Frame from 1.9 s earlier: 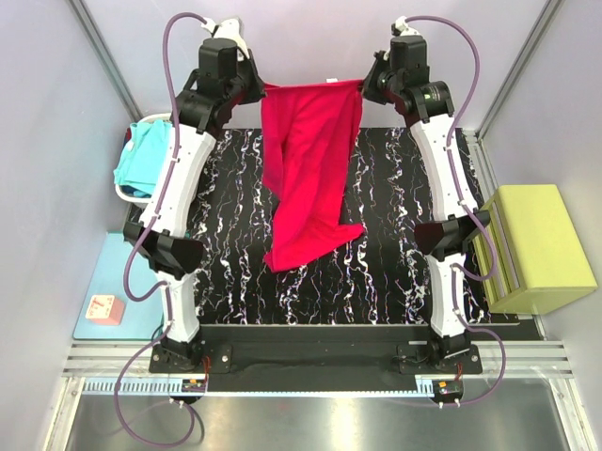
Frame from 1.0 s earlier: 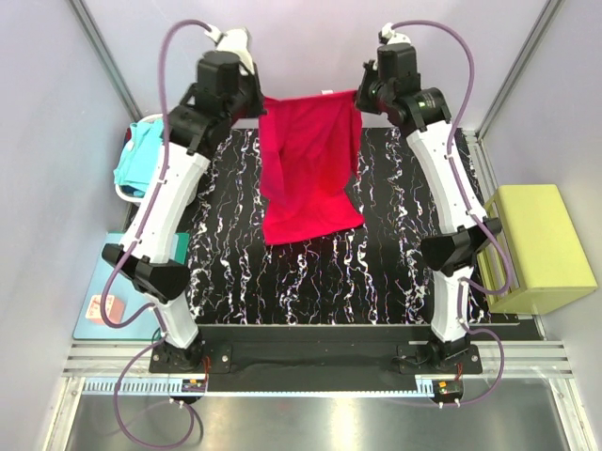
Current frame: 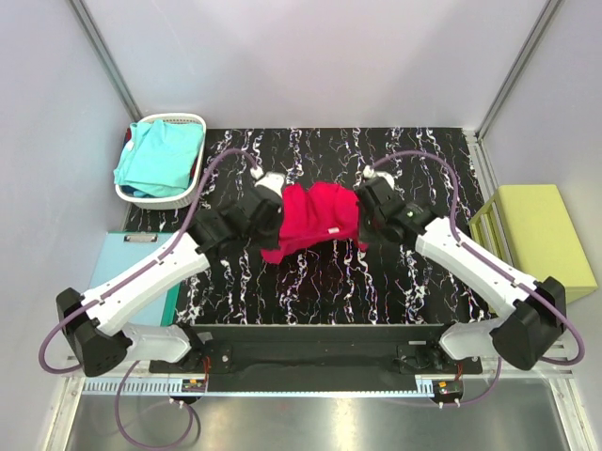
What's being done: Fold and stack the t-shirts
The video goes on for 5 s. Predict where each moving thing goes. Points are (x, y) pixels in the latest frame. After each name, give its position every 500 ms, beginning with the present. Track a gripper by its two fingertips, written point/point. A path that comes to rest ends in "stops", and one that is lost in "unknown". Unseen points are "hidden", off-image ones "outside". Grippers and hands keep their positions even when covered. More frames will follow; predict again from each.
red t-shirt: (314, 218) (318, 242) (322, 258) (322, 269) (322, 269) (322, 269) (322, 270) (319, 270) (319, 256) (326, 235) (330, 223)
robot's left gripper: (278, 237)/(278, 237) (292, 286)/(292, 286) (293, 311)/(298, 313) (290, 260)/(316, 268) (287, 239)/(309, 244) (294, 242)/(312, 247) (297, 250)/(300, 251) (291, 260)/(292, 260) (290, 264)/(290, 264) (298, 255)/(299, 255) (285, 229)/(304, 231)
robot's right gripper: (362, 237)/(362, 237) (362, 287)/(362, 287) (365, 307)/(368, 306) (337, 257)/(359, 255) (338, 249)/(356, 249) (339, 262)/(357, 263) (343, 272)/(361, 275) (358, 261)/(358, 261) (350, 222)/(350, 222) (343, 183)/(348, 186) (332, 168)/(359, 178)

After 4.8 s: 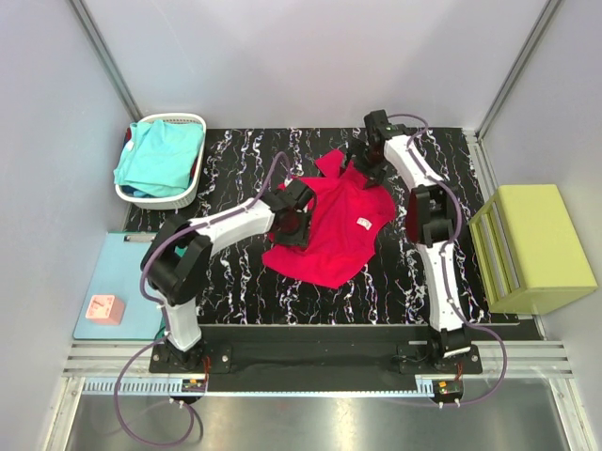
red t-shirt: (330, 223) (330, 223) (330, 223) (330, 223) (337, 221) (346, 227) (355, 233) (356, 234) (357, 238) (360, 227) (383, 194)
robot's left gripper: (291, 246)/(305, 248) (274, 221)/(293, 221) (261, 233)/(280, 232) (260, 236)/(279, 236) (261, 239)/(280, 238) (273, 243)/(291, 244) (285, 246)/(302, 246) (301, 259)/(319, 260) (299, 269)/(314, 271) (303, 224)/(323, 225) (285, 249)/(305, 250)
robot's right gripper: (340, 176)/(363, 188) (316, 219)/(328, 220) (319, 263)/(336, 263) (319, 275)/(326, 274) (351, 273)/(351, 273) (388, 265)/(388, 265) (402, 258)/(402, 258) (401, 257)/(401, 257) (402, 252)/(402, 252) (407, 227)/(407, 227) (422, 73)/(422, 73)

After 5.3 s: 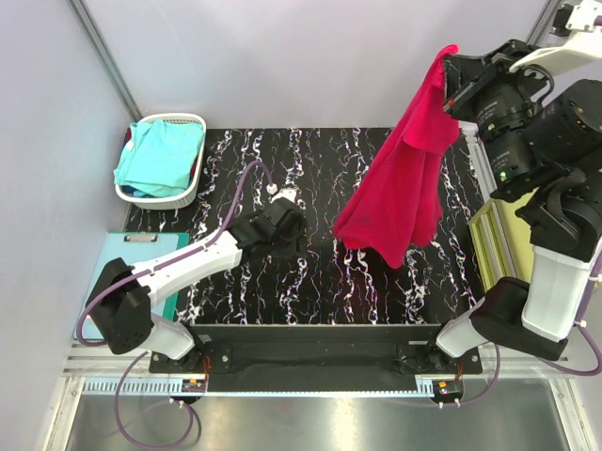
red t-shirt: (403, 177) (408, 188) (404, 174) (403, 175) (403, 181) (403, 187) (398, 190) (392, 193) (353, 184) (314, 168) (326, 176)
robot's left gripper: (285, 249)/(305, 249) (313, 247)/(334, 250) (347, 252)/(368, 265) (329, 231)/(351, 246) (343, 240)/(361, 255) (339, 236)/(354, 247) (347, 243)/(352, 247) (330, 236)/(330, 236) (250, 133)/(250, 133) (161, 117)/(161, 117) (142, 123)/(142, 123)
robot's right gripper: (445, 55)/(445, 55) (443, 59)/(443, 59) (441, 62)/(441, 62) (438, 66)/(438, 66) (439, 71)/(439, 71) (444, 75)/(444, 75) (443, 78)/(443, 78) (437, 86)/(437, 86) (427, 101)/(427, 101) (472, 101)/(472, 101) (506, 88)/(506, 88)

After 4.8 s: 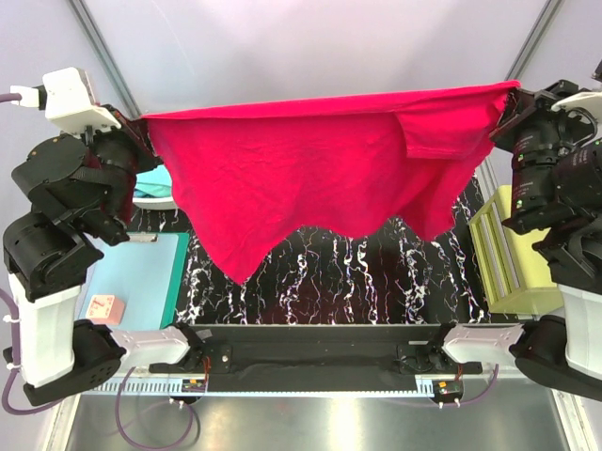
red t-shirt: (322, 167) (333, 194) (322, 170) (313, 144) (301, 117) (304, 128) (320, 166) (324, 187) (325, 208) (319, 230) (317, 243)
robot's left gripper: (140, 121)/(140, 121) (173, 152)/(173, 152) (199, 122)/(199, 122) (201, 84)/(201, 84) (189, 46)/(189, 46) (216, 70)/(216, 70) (243, 125)/(243, 125) (257, 176)/(257, 176) (246, 219)/(246, 219) (242, 266)/(242, 266) (240, 300)/(241, 300)
robot's right gripper: (512, 87)/(512, 87) (483, 114)/(483, 114) (448, 106)/(448, 106) (426, 67)/(426, 67) (408, 47)/(408, 47) (406, 78)/(406, 78) (398, 135)/(398, 135) (378, 184)/(378, 184) (389, 228)/(389, 228) (392, 273)/(392, 273) (396, 299)/(396, 299)

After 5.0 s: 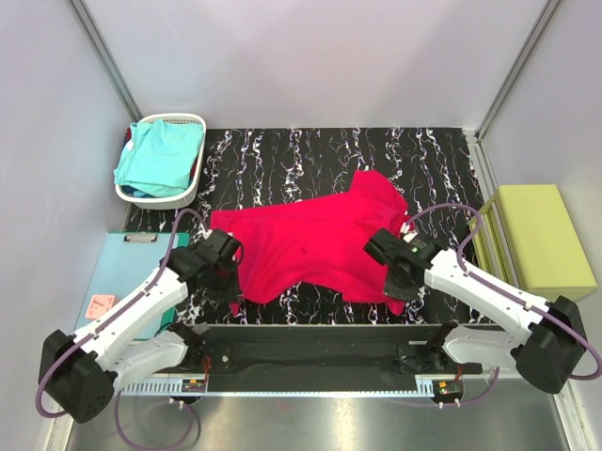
red t-shirt: (317, 243) (318, 248) (318, 248) (318, 248) (318, 248) (318, 248) (319, 247) (321, 244) (331, 232) stops
robot's left gripper: (240, 300)/(241, 300) (233, 253)/(257, 248) (236, 210)/(255, 204) (242, 208)/(257, 203) (246, 204)/(252, 202) (250, 208)/(251, 208) (246, 211)/(252, 209) (252, 201)/(252, 201) (260, 172)/(260, 172) (250, 168)/(271, 161) (245, 227)/(273, 218)
robot's right gripper: (396, 299)/(396, 299) (370, 254)/(397, 260) (373, 200)/(395, 207) (361, 192)/(382, 197) (367, 189)/(376, 191) (372, 192)/(372, 192) (374, 191)/(374, 191) (382, 184)/(382, 184) (384, 166)/(384, 166) (369, 152)/(388, 160) (368, 209)/(391, 215)

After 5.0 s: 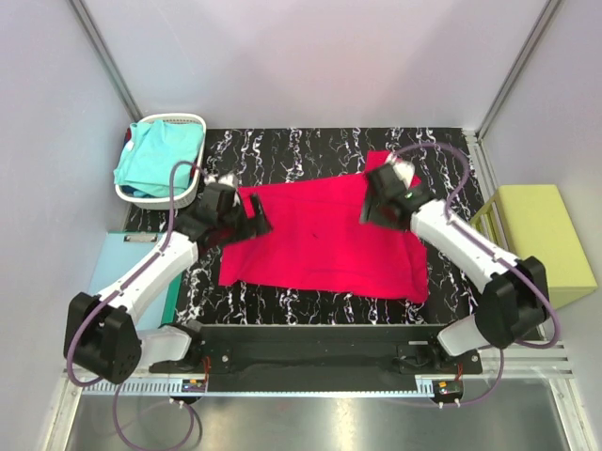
robot's left gripper: (245, 236)/(272, 227) (236, 265)/(268, 261) (238, 274)/(270, 274) (237, 273)/(269, 275) (238, 273)/(270, 275) (240, 272)/(272, 274) (241, 272)/(273, 274) (234, 271)/(266, 271) (220, 284)/(246, 273) (227, 286)/(250, 275) (212, 279)/(236, 268)
robot's right gripper: (367, 219)/(390, 225) (373, 260)/(400, 267) (376, 294)/(401, 303) (379, 294)/(402, 301) (388, 299)/(392, 300) (378, 304)/(396, 313) (376, 302)/(391, 312) (373, 286)/(390, 297) (370, 278)/(388, 287) stops

